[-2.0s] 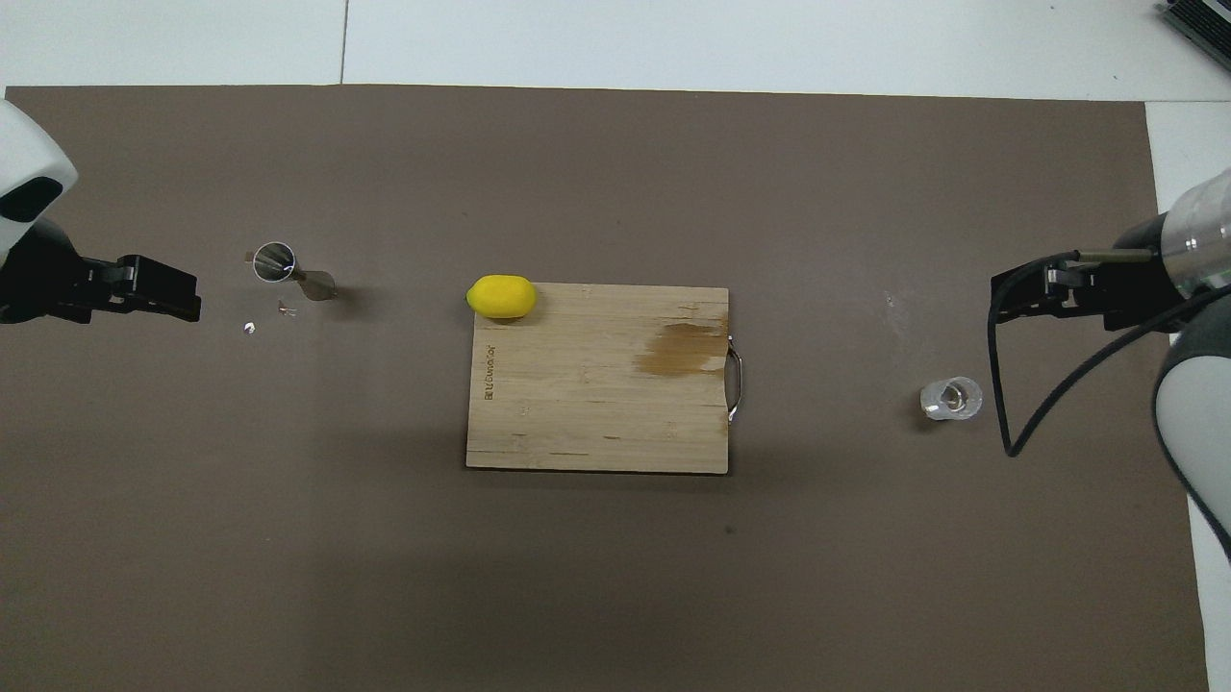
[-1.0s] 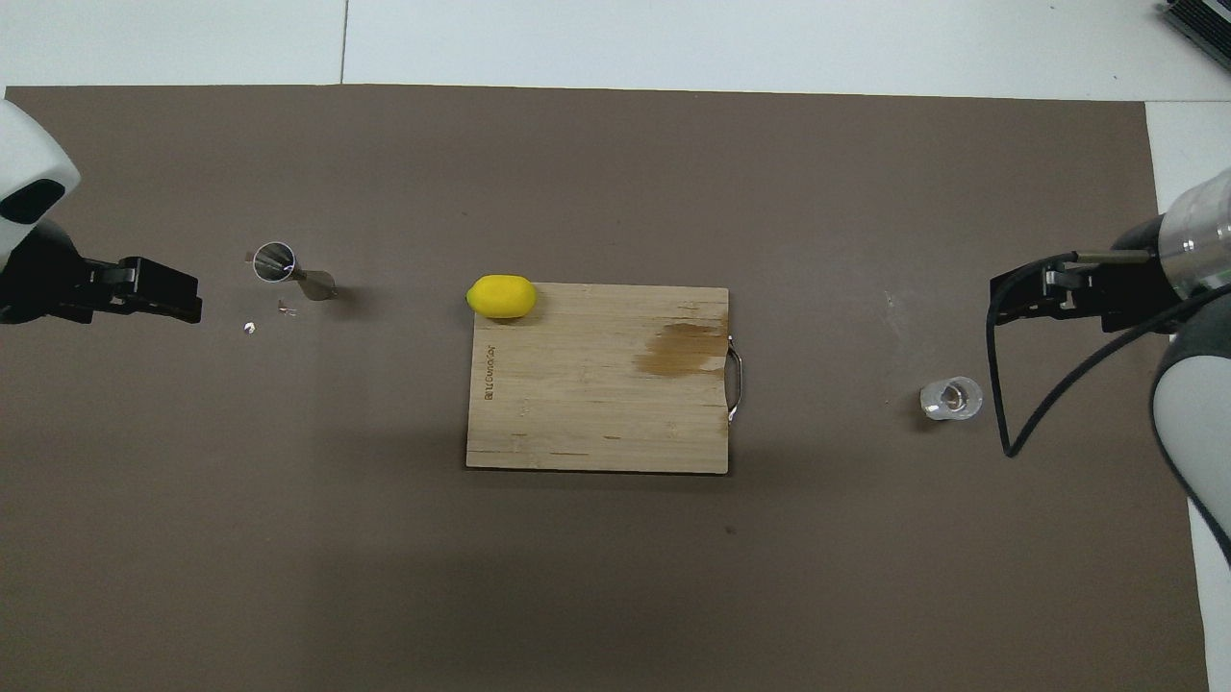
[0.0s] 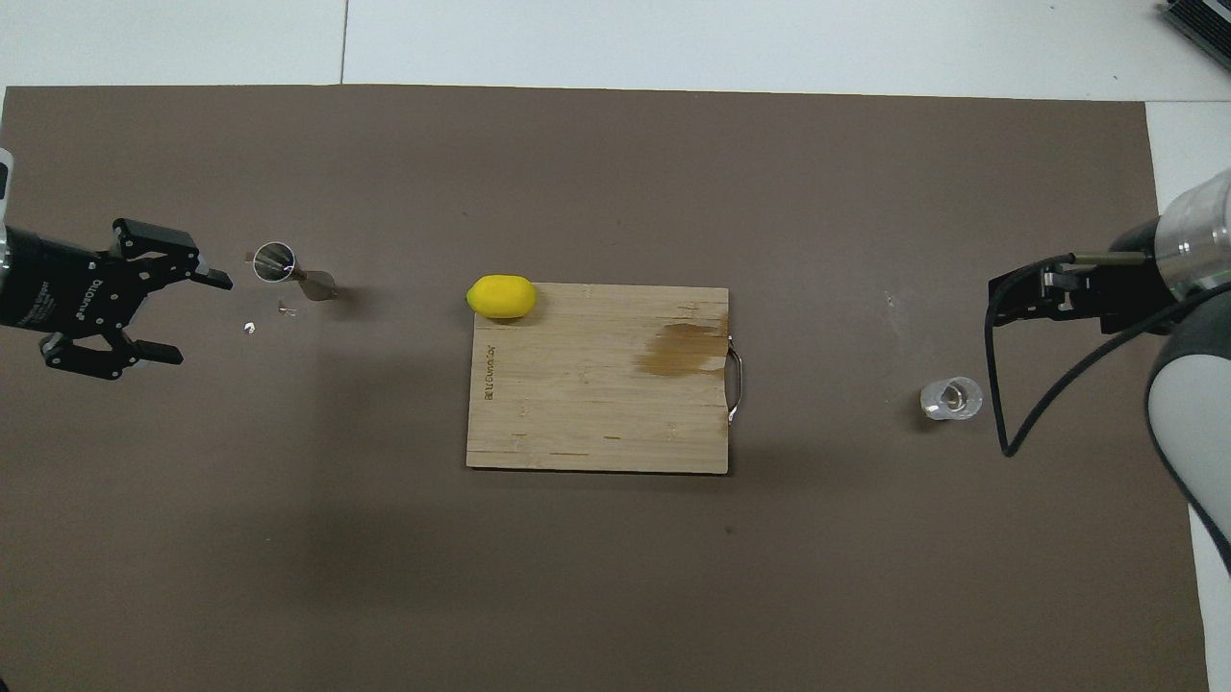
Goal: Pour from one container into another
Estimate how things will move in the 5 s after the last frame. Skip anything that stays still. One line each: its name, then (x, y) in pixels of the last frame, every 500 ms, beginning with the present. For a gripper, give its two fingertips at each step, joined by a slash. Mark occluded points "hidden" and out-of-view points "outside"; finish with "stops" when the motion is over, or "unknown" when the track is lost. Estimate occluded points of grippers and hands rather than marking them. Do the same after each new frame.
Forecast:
metal jigger: (292, 271) (292, 271) (292, 271) (292, 271) (292, 271) (292, 271) (292, 271) (292, 271) (292, 271) (317, 244) (442, 236)
robot's left gripper: (217, 284)/(166, 351) (206, 240)/(219, 324) (197, 242)/(232, 310) (220, 245)/(255, 302) (249, 244)/(283, 303) (254, 242)/(289, 298) (252, 236)/(289, 289) (254, 234)/(288, 283) (265, 239)/(292, 276) (283, 220)/(303, 252) (419, 199)/(433, 238)
robot's right gripper: (1102, 320)/(998, 313) (1100, 322)/(996, 316) (1099, 323)/(995, 317) (1097, 328)/(994, 321) (1098, 328)/(994, 321) (1098, 328)/(994, 322) (1098, 330)/(995, 318) (1085, 355)/(990, 316) (1082, 380)/(1011, 321) (1061, 395)/(1014, 321) (1070, 403)/(1041, 328)

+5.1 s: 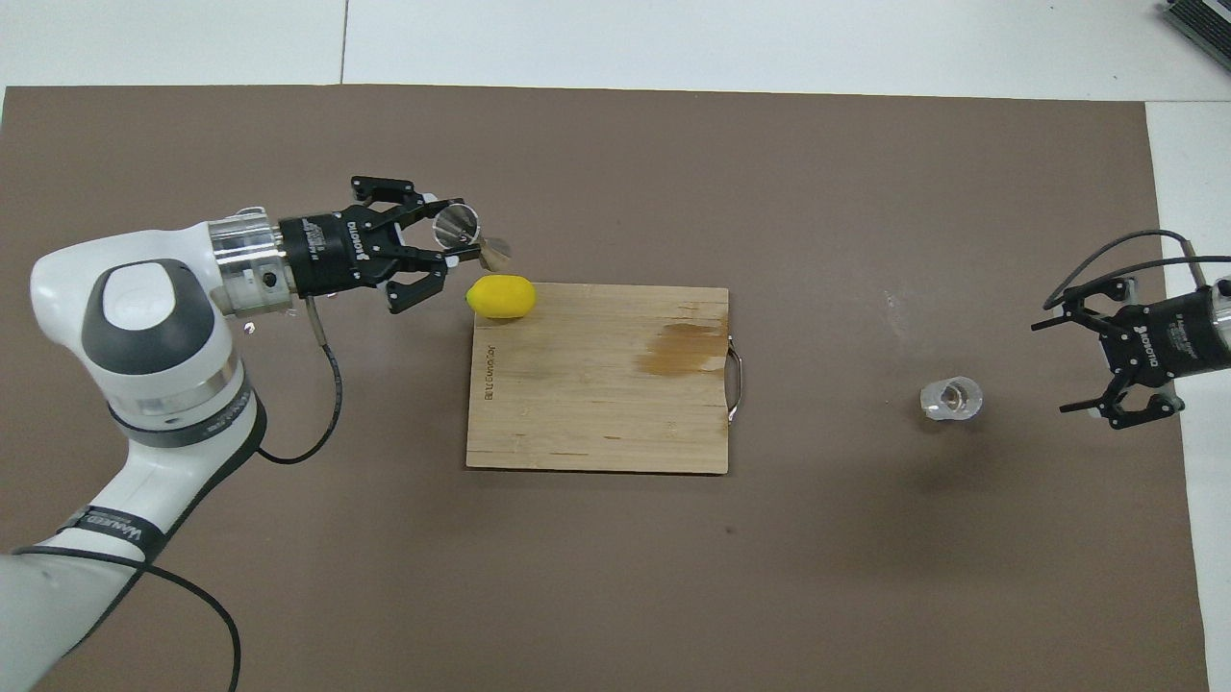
metal jigger: (471, 236) (591, 271) (661, 307) (675, 317) stops
small clear glass: (950, 400) (950, 400) (950, 400) (950, 400) (950, 400) (950, 400) (950, 399) (934, 381) (898, 359) (834, 338) (771, 324)
robot's left gripper: (455, 203)/(469, 242) (620, 249)/(637, 288) (659, 281)/(676, 318) (671, 289)/(688, 325) (668, 290)/(685, 324) (659, 282)/(686, 334) (658, 256)/(692, 324) (593, 187)/(629, 268) (395, 101)/(434, 189) (348, 146)/(337, 230) (346, 221)/(284, 270)
robot's right gripper: (1063, 402)/(1036, 328) (1030, 401)/(1012, 331) (999, 417)/(983, 352) (978, 430)/(962, 366) (961, 432)/(947, 367) (949, 433)/(938, 374) (939, 417)/(933, 382) (925, 399)/(918, 362) (890, 379)/(884, 341) (828, 358)/(824, 320) (767, 350)/(764, 310)

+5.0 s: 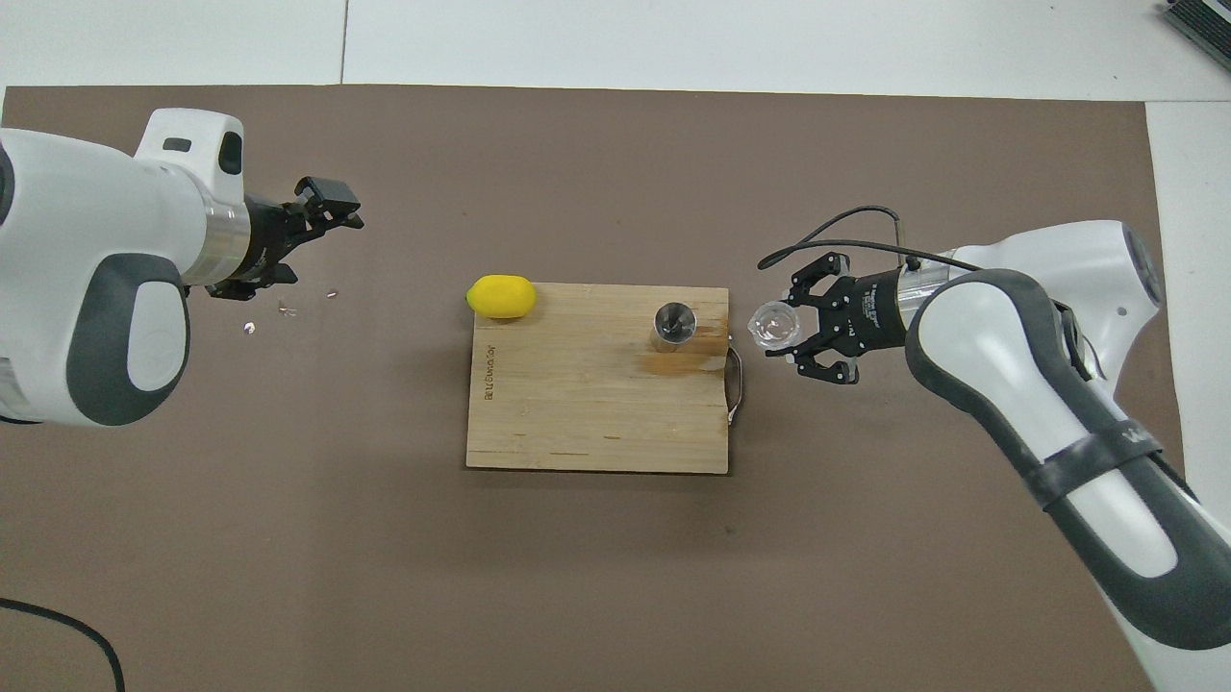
small clear glass: (773, 325) (750, 320) (737, 302) (722, 294) (711, 302) (706, 310) (701, 318) (702, 317) (710, 306) (724, 295) (795, 300)
robot's left gripper: (350, 215)/(291, 267) (260, 271)/(179, 287) (194, 305)/(94, 307) (162, 321)/(55, 315) (163, 324)/(57, 319) (164, 325)/(58, 320) stops
robot's right gripper: (771, 350)/(768, 311) (747, 346)/(742, 307) (742, 326)/(739, 286) (728, 318)/(726, 278) (721, 325)/(714, 285) (730, 327)/(719, 287) (726, 325)/(712, 286) (729, 325)/(714, 286) (731, 324)/(723, 284) (731, 321)/(725, 282) (793, 321)/(789, 283)

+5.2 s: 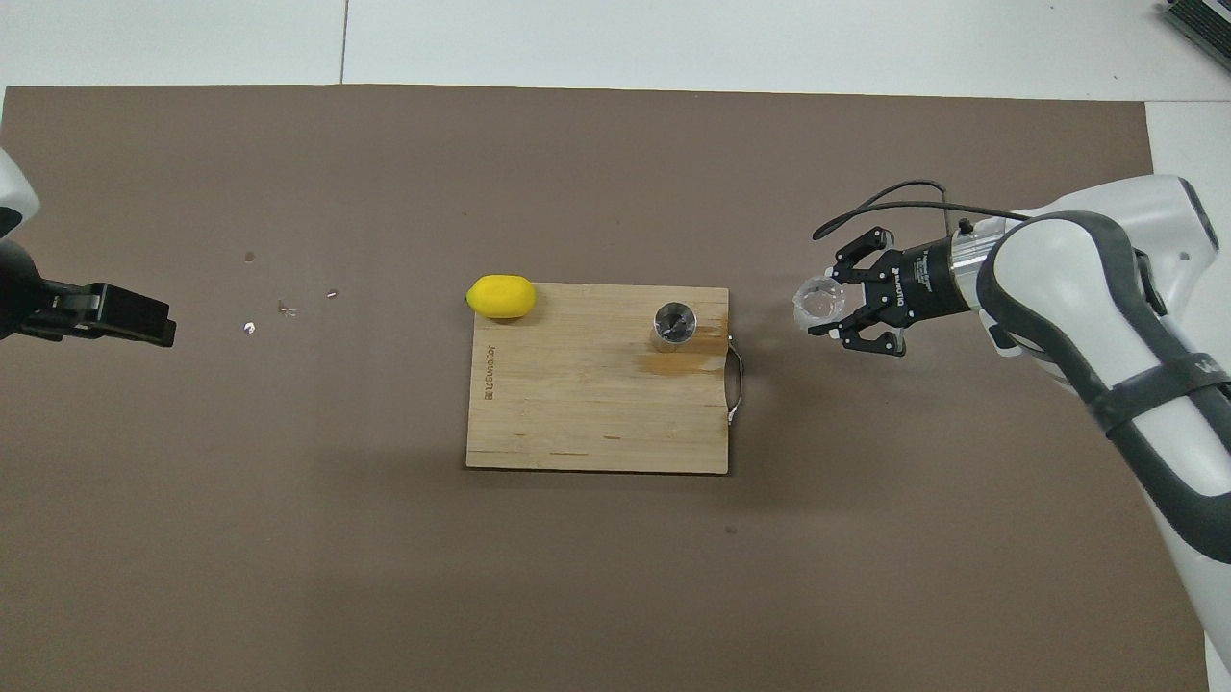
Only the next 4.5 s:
small clear glass: (819, 302) (869, 347) (908, 382) (916, 394) stops
robot's right gripper: (811, 328)/(808, 290) (862, 372)/(858, 335) (897, 398)/(891, 363) (909, 413)/(904, 374) (962, 424)/(960, 359) (1020, 414)/(1002, 345) (987, 403)/(933, 350) (1004, 365)/(923, 340) (1045, 321)/(947, 301) (1060, 337)/(961, 328)

